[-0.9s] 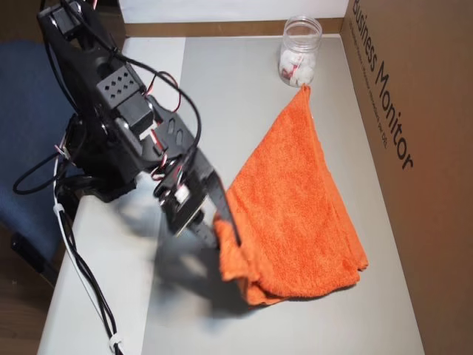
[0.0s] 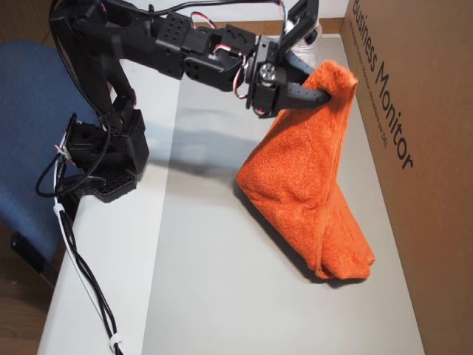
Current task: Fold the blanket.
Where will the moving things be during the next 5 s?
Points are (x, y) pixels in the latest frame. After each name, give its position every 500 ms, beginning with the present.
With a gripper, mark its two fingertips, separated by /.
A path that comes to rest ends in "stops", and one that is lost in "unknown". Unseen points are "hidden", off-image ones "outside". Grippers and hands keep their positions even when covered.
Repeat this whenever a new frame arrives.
orange towel: (307, 185) (309, 160) (302, 160) stops
black robot gripper: (330, 97)/(327, 86) (330, 55)/(326, 53) (297, 66)/(294, 67) (283, 83)/(282, 84) (285, 81)/(282, 82) (296, 80)/(283, 83) (286, 72)/(277, 75) (276, 64)/(271, 67) (268, 72)/(266, 74) (263, 89)/(260, 92) (254, 104)/(252, 108)

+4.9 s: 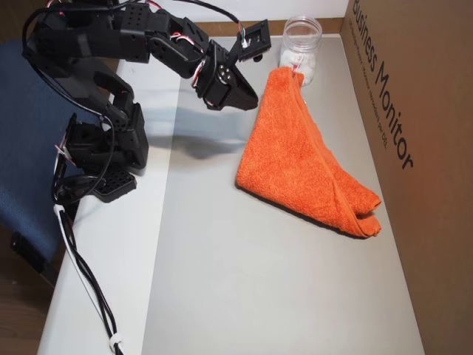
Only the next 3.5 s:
black robot gripper: (258, 103)/(256, 106) (237, 110)/(235, 114) (223, 121)/(221, 125) (217, 132)/(215, 137) (217, 141)/(215, 146) (201, 153)/(199, 158) (194, 158)/(192, 163) (194, 158)/(192, 163)

